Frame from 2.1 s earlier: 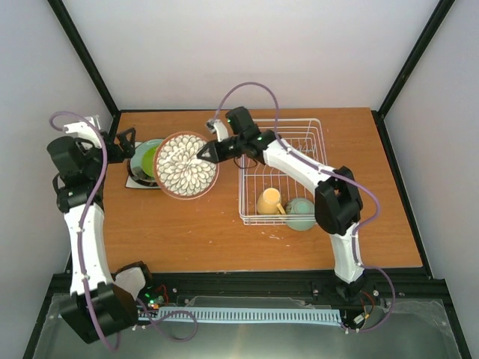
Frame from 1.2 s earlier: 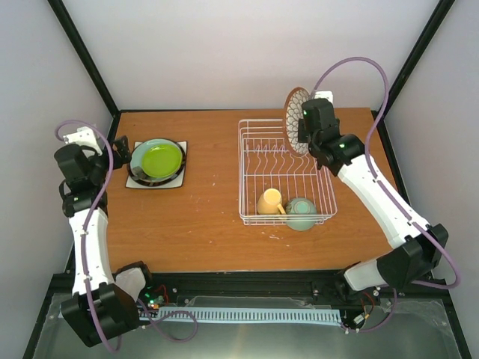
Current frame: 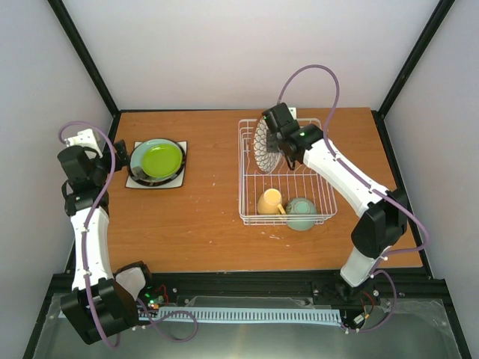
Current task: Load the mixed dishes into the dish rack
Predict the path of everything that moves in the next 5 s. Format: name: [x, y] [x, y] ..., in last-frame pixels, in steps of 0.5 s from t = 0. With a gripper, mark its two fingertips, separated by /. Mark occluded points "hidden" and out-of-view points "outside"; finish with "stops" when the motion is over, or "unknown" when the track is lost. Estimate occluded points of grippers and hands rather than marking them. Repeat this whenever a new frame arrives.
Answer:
brown-rimmed petal-patterned plate: [266, 144] [264, 145] [261, 146] [256, 148] [249, 150] stops
robot's left gripper: [94, 150]/[123, 141] [94, 151]/[124, 142] [94, 151]/[124, 143] [95, 150]/[126, 142] [95, 150]/[126, 142] [94, 150]/[125, 142] [94, 151]/[125, 143] [94, 154]/[125, 146] [100, 158]/[129, 149] [104, 160]/[131, 150] [117, 168]/[136, 158]
robot's right gripper: [280, 138]/[283, 138] [275, 134]/[278, 134] [272, 140]/[276, 140] [265, 140]/[268, 139] [258, 143]/[261, 142] [253, 146]/[261, 145] [244, 154]/[261, 151] [244, 150]/[267, 146] [247, 145]/[271, 141] [250, 125]/[280, 124] [262, 123]/[294, 122]

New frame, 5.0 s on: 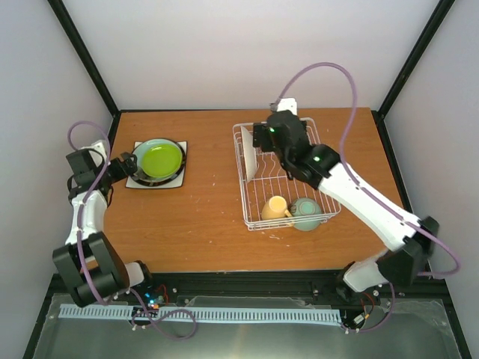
lime green plate: [162, 160] [162, 160] [162, 160] [162, 160] [162, 160] [162, 158] [161, 147] [172, 136] [187, 136] [199, 142] [216, 146]
robot's left gripper: [114, 167]/[135, 156] [130, 159]/[136, 153] [131, 164]/[137, 158] [139, 165]/[147, 160] [140, 167]/[147, 163] [146, 165]/[147, 164] [145, 158]/[146, 158] [155, 130]/[155, 130] [165, 139]/[165, 139] [174, 139]/[175, 139] [198, 143]/[199, 143]
robot's right gripper: [259, 124]/[291, 122] [283, 122]/[312, 121] [286, 123]/[315, 121] [286, 122]/[314, 120] [285, 121]/[314, 119] [285, 121]/[314, 119] [284, 121]/[312, 119] [248, 138]/[264, 129] [228, 153]/[241, 143] [219, 150]/[229, 143] [223, 145]/[224, 145]

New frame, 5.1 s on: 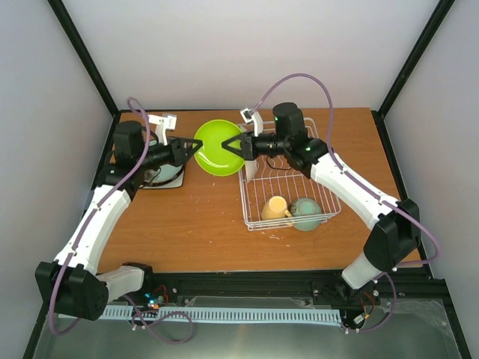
lime green plate: [220, 147] [245, 131] [258, 140] [271, 149] [268, 153] [263, 156] [259, 158] stops
robot's left gripper: [197, 142]/[202, 143] [155, 127]/[183, 127] [137, 132]/[168, 129] [134, 135]/[166, 132] [134, 136]/[165, 133] [133, 136]/[165, 134] [134, 138]/[166, 136] [114, 150]/[139, 143] [126, 165]/[131, 160] [128, 168]/[133, 164] [127, 173]/[132, 168]
robot's right gripper: [223, 145]/[224, 145] [250, 129]/[252, 129] [284, 133]/[287, 133] [275, 147]/[278, 147] [272, 151]/[274, 151] [268, 153]/[270, 153] [261, 155]/[275, 155] [281, 134]/[301, 135] [295, 140]/[315, 141] stops

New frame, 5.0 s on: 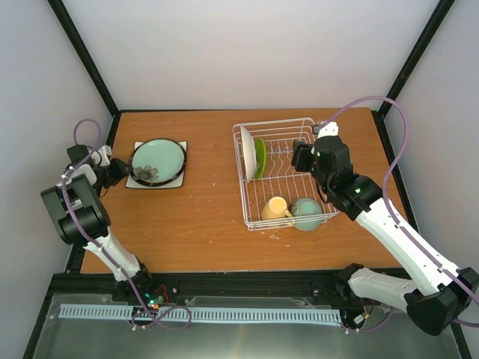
robot's left gripper: [126, 172]/[132, 168] [128, 174]/[133, 170] [122, 167]/[126, 164] [132, 172]/[137, 168] [136, 170]/[141, 167] [141, 167]/[142, 167] [138, 162]/[139, 161] [140, 161]/[141, 161] [143, 166]/[143, 166] [142, 168]/[142, 168] [142, 171]/[143, 171]
robot's right gripper: [296, 142]/[316, 143] [294, 141]/[314, 143] [293, 141]/[313, 142] [293, 140]/[313, 141] [293, 140]/[313, 142] [293, 140]/[313, 142] [292, 141]/[312, 142] [262, 145]/[277, 141] [193, 165]/[205, 157] [189, 184]/[202, 179] [185, 181]/[200, 178]

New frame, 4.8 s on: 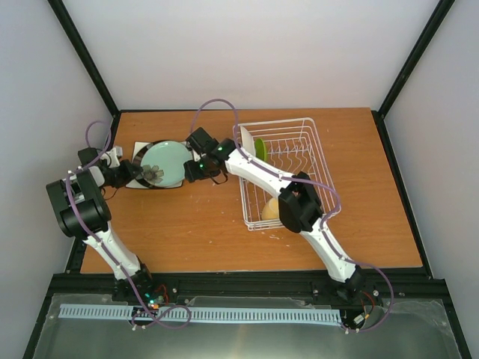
robot's left gripper: [142, 170]/[143, 169] [142, 173]/[143, 172] [141, 173]/[142, 172] [143, 173]/[143, 173] [145, 175]/[145, 175] [145, 175]/[145, 175] [146, 176]/[147, 175] [145, 176]/[146, 175] [143, 176]/[158, 167] [150, 177]/[156, 172] [156, 176]/[156, 175]
robot's right gripper: [186, 178]/[200, 175] [184, 182]/[198, 182] [179, 185]/[192, 186] [173, 171]/[184, 172] [172, 169]/[184, 170] [181, 173]/[193, 175] [182, 170]/[193, 173] [186, 165]/[187, 165] [183, 164]/[184, 164] [184, 165]/[185, 165] [191, 165]/[193, 165]

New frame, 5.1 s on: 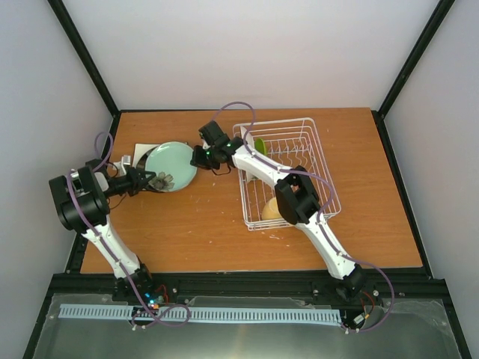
mint plate with flower: [171, 166] [166, 159] [166, 154] [166, 150] [165, 146] [164, 144] [164, 152] [213, 113] [302, 103] [300, 140] [296, 144]
robot's left gripper: [156, 175]/[156, 174] [149, 165]/[150, 164] [146, 156]/[147, 156] [147, 155]/[148, 154] [149, 153]/[149, 152] [159, 149]/[163, 144] [139, 128]/[156, 127] [81, 112]/[114, 106] [86, 129]/[117, 120] [87, 132]/[118, 124] [89, 133]/[120, 126]
robot's right gripper: [191, 165]/[193, 165] [189, 159]/[190, 159] [185, 152]/[187, 153] [182, 152]/[186, 153] [183, 149]/[184, 149] [183, 146]/[184, 146] [181, 155]/[182, 155] [234, 115]/[235, 115] [318, 118]/[320, 118] [313, 147]/[314, 147] [309, 149]/[310, 149]

